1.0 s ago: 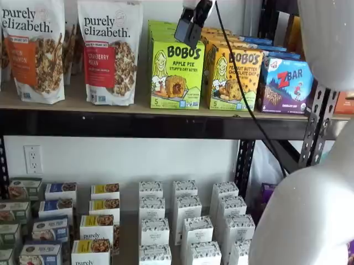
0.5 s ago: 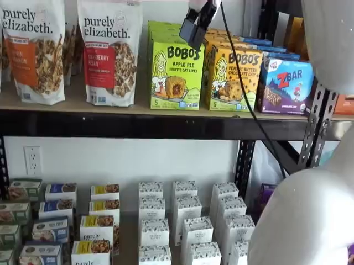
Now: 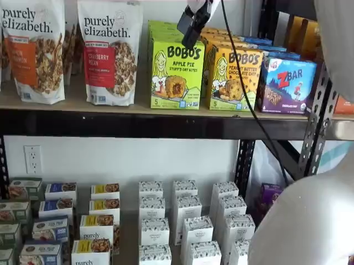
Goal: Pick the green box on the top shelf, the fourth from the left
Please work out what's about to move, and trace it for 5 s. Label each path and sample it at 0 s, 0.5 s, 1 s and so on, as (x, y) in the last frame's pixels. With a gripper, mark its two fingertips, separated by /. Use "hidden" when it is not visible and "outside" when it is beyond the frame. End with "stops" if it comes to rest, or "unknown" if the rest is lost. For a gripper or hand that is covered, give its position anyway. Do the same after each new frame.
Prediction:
robot gripper with black fingers: (187, 47)/(181, 30) (183, 47)/(178, 29) (183, 47)/(178, 30) (186, 53)/(181, 36) (186, 58)/(180, 40) (186, 63)/(180, 45) (186, 67)/(181, 49) (186, 69)/(181, 51) (184, 69)/(180, 54) (183, 68)/(180, 57) (183, 67)/(179, 57)

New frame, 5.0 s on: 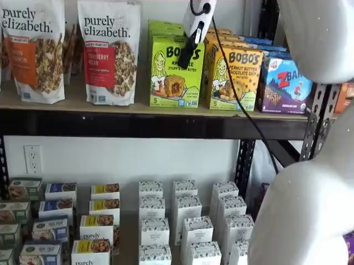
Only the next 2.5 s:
green Bobo's apple pie box: (176, 72) (177, 72) (180, 72) (186, 71) (191, 72) (196, 77)
robot gripper with black fingers: (183, 67)/(179, 57) (184, 66)/(181, 57) (187, 66)/(184, 57) (192, 64)/(189, 55) (198, 64)/(194, 55) (204, 68)/(200, 59)

